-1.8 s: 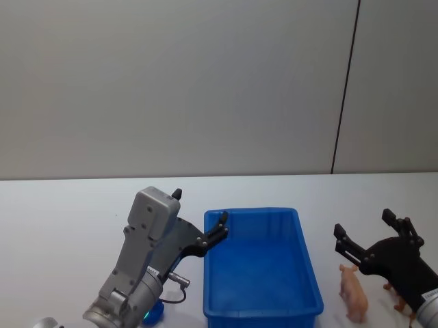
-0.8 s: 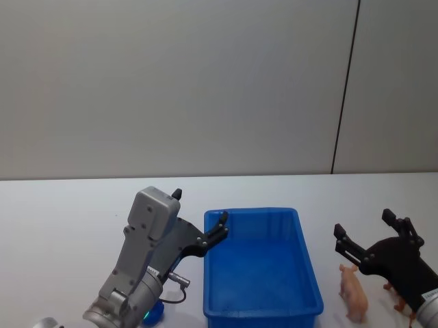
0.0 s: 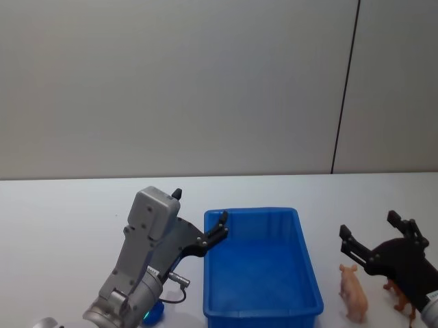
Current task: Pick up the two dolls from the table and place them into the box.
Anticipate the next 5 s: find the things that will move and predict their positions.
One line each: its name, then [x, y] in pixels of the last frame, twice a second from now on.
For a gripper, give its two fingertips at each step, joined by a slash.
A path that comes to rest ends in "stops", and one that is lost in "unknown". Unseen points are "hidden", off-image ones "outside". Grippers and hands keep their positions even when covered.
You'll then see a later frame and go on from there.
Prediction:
brown toy lion: [401, 284] [401, 284] [401, 284] [401, 284] [401, 284] [401, 284] [401, 284] [401, 284] [401, 284] [400, 277] [388, 255]
right gripper: [344, 228]/[391, 213] [364, 240]/[412, 229] [366, 233]/[414, 225] [362, 223]/[409, 217] [359, 215]/[406, 209] [359, 213]/[407, 208] [364, 226]/[410, 221] [370, 245]/[416, 240] [380, 264]/[416, 260] [384, 267]/[409, 264] [372, 245]/[397, 241]

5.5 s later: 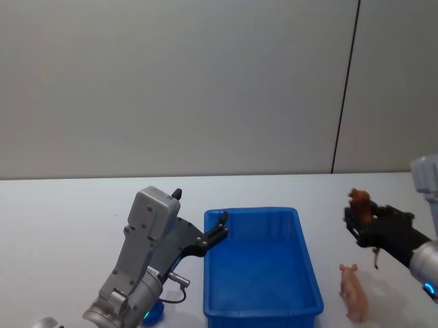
brown toy lion: [364, 219] [317, 210] [263, 254] [245, 261] stops
pink toy pig: [353, 293] [353, 293] [353, 293] [353, 293] [353, 293] [353, 293] [353, 293] [353, 293] [355, 291] [355, 283] [337, 252]
right gripper: [348, 210]/[372, 204] [300, 202]/[324, 197] [266, 215]/[295, 200] [269, 217]/[306, 199] [299, 214]/[341, 199] [322, 234]/[366, 220] [334, 259]/[379, 245] [338, 282]/[377, 270] [345, 298]/[371, 291] [346, 291]/[370, 286] [329, 262]/[352, 256]

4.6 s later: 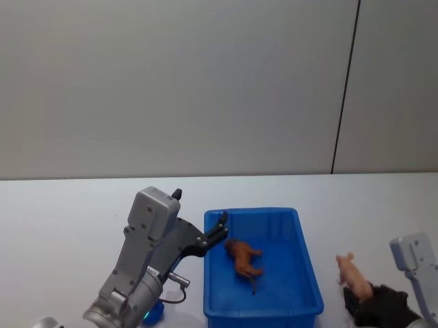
brown toy lion: [244, 260] [244, 260] [244, 260] [234, 260] stops
pink toy pig: [355, 281] [332, 245] [291, 240] [298, 292] stops
left gripper: [179, 191]/[225, 214] [179, 191]/[225, 214] [179, 191]/[225, 214] [179, 191]/[225, 214] [179, 191]/[225, 214] [171, 198]/[217, 219] [158, 209]/[204, 228] [145, 220]/[191, 236] [138, 243]/[183, 256] [135, 263]/[179, 274] [138, 276]/[173, 284]
right gripper: [346, 290]/[370, 285] [324, 255]/[347, 249] [289, 232]/[311, 221] [270, 230]/[305, 212] [301, 225]/[343, 209] [320, 222]/[366, 209] [332, 222]/[379, 210] [344, 221]/[393, 210] [347, 221]/[396, 210] stops

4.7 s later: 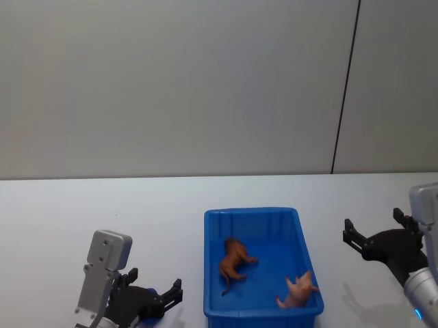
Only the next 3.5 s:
round blue toy: [149, 307] [149, 306] [152, 299] [164, 269] [180, 245] [215, 245] [250, 246] [278, 247]
left gripper: [135, 270]/[179, 281] [140, 280]/[169, 286] [147, 282]/[163, 285] [160, 252]/[174, 255] [176, 226]/[190, 231] [203, 212]/[226, 226] [230, 199]/[262, 222] [251, 189]/[290, 219]

